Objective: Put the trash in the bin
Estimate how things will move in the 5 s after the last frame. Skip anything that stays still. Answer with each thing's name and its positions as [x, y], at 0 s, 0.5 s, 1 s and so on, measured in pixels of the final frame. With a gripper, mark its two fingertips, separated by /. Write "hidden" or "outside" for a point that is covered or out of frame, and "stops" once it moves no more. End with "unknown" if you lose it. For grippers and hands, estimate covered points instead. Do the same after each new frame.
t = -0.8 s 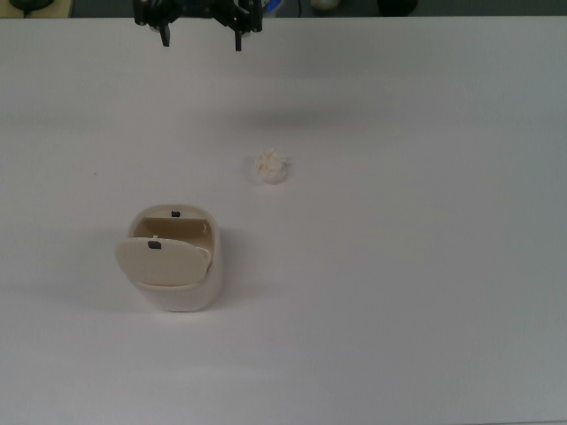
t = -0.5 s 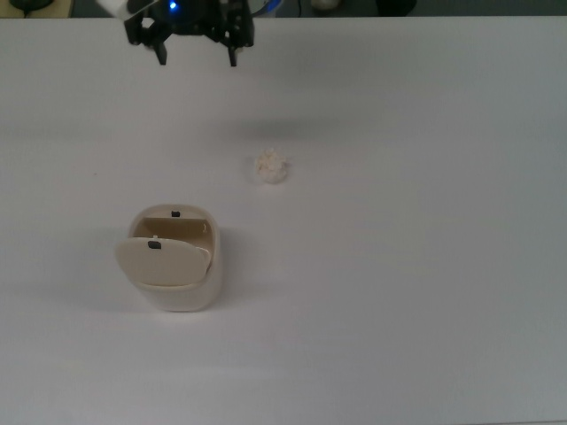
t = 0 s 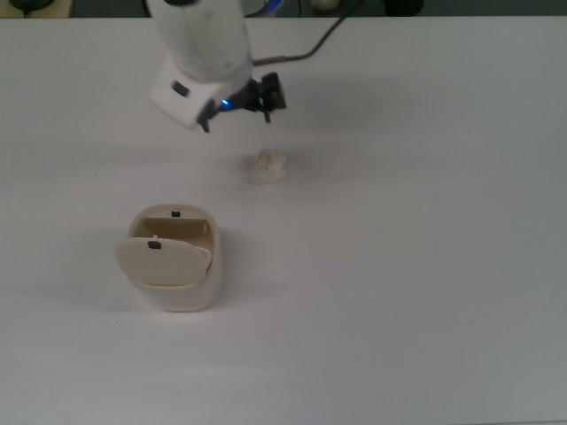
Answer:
crumpled white paper ball: [271, 166] [271, 166] [272, 166] [263, 165] [201, 148] [172, 188] [175, 229] hidden hidden hidden hidden
gripper: [209, 126]/[264, 118] [245, 157]/[295, 148] [255, 166]/[295, 159] [264, 167]/[280, 166] [192, 145]/[214, 146] [162, 181]/[186, 184] [149, 198]/[188, 204] [146, 179]/[211, 189] [137, 86]/[203, 100] [128, 7]/[197, 22] [130, 10]/[199, 25]

